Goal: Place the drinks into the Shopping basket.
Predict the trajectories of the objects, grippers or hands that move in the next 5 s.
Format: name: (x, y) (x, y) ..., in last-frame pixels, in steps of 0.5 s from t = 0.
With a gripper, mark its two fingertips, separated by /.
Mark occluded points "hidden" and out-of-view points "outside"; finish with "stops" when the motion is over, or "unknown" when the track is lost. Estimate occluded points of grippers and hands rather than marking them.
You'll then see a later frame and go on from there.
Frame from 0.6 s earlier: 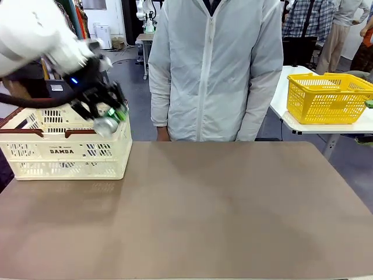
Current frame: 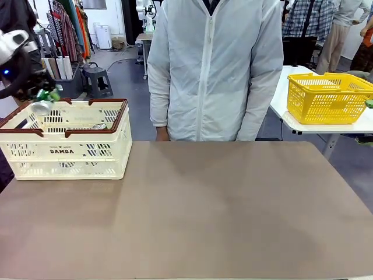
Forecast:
green drink can: (44, 103) (43, 105) (43, 107) (37, 122) hidden hidden hidden hidden hidden hidden hidden
robot's left gripper: (61, 99)/(48, 104) (56, 103)/(42, 108) (56, 105)/(42, 109) (48, 122)/(33, 123) (54, 132)/(39, 133) (57, 126)/(33, 127) (59, 115)/(35, 119) (57, 73)/(48, 94) outside outside outside

